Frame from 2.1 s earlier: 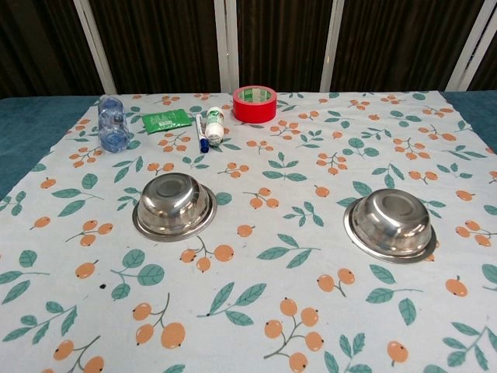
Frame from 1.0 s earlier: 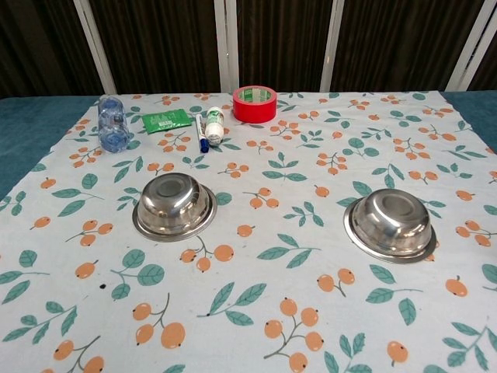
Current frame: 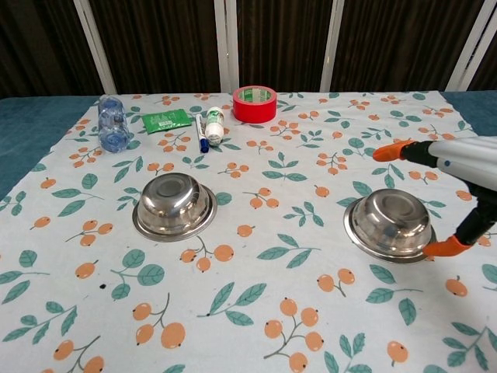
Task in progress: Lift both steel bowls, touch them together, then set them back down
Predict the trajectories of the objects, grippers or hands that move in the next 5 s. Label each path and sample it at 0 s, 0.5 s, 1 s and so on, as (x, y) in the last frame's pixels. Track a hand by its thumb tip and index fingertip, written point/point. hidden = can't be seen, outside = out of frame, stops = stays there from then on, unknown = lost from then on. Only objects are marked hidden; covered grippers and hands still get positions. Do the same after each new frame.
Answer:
steel bowl: (390, 225) (390, 225) (390, 225) (391, 228) (390, 228) (392, 222) (405, 201) (447, 155) (483, 116) (495, 107) (495, 104)
left robot hand: outside outside outside outside outside outside outside (18, 173)/(33, 106) (100, 216)/(143, 155) (154, 234)/(192, 175) (187, 236)/(224, 173)
right robot hand: (423, 251)/(374, 156) (397, 246)/(351, 160) (401, 248)/(358, 169) (394, 253)/(354, 185) (392, 254)/(359, 192) (394, 249)/(361, 190) (409, 227)/(372, 166) (453, 182)/(413, 117) (491, 143)/(457, 76) (495, 133)/(479, 68) (495, 131)/(481, 66)

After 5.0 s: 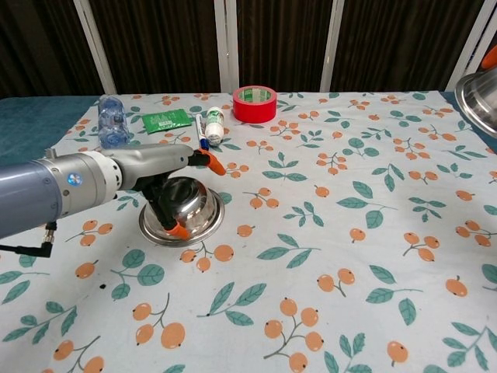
steel bowl: (182, 211) (182, 211) (181, 211) (178, 207) (180, 186) (158, 113) (148, 67) (170, 72) (186, 60) (209, 66) (202, 59)
steel bowl: (495, 104) (495, 97) (495, 100) (495, 95) (495, 81) (454, 51) (374, 45) (321, 27) (290, 50) (251, 68) (264, 64)
left robot hand: (187, 236)/(224, 173) (189, 250)/(224, 191) (184, 247)/(217, 191) (186, 238)/(214, 187) (190, 211)/(212, 159) (173, 115)/(188, 78) (154, 64)/(160, 21) (180, 72)/(186, 23) (201, 65)/(202, 3) (226, 71)/(219, 11) (220, 63)/(213, 2)
right robot hand: (495, 131)/(481, 66) (495, 124)/(495, 64) (495, 126)/(495, 65) (495, 120)/(495, 59) (495, 101)/(495, 42) (462, 59)/(434, 4) (396, 12)/(388, 0) (323, 2)/(330, 0) (285, 33)/(293, 7) (245, 57)/(256, 32) (256, 44)/(267, 23)

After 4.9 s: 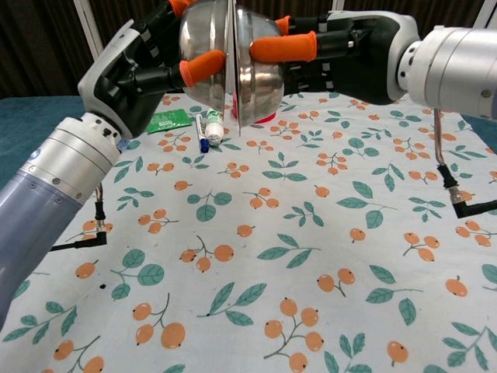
steel bowl: (205, 54) (204, 67) (209, 61) (198, 54) (195, 56) (137, 107) (109, 138) (129, 157) (149, 168) (162, 184) (166, 191)
steel bowl: (258, 68) (269, 62) (268, 66) (287, 65) (305, 78) (340, 96) (338, 119) (364, 129) (381, 149) (376, 176) (371, 189)
left robot hand: (224, 58)/(214, 0) (222, 72)/(218, 4) (230, 67)/(221, 1) (217, 68)/(208, 0) (211, 83)/(207, 2) (155, 129)/(165, 65) (128, 158)/(139, 107) (147, 175)/(155, 130) (167, 184)/(173, 139) (180, 197)/(187, 146) (179, 184)/(188, 118)
right robot hand: (250, 50)/(261, 27) (262, 41)/(273, 21) (263, 46)/(272, 24) (284, 49)/(287, 19) (301, 79)/(294, 30) (344, 117)/(320, 53) (346, 145)/(311, 85) (371, 154)/(337, 104) (387, 173)/(352, 127) (385, 191)/(344, 142) (377, 176)/(335, 112)

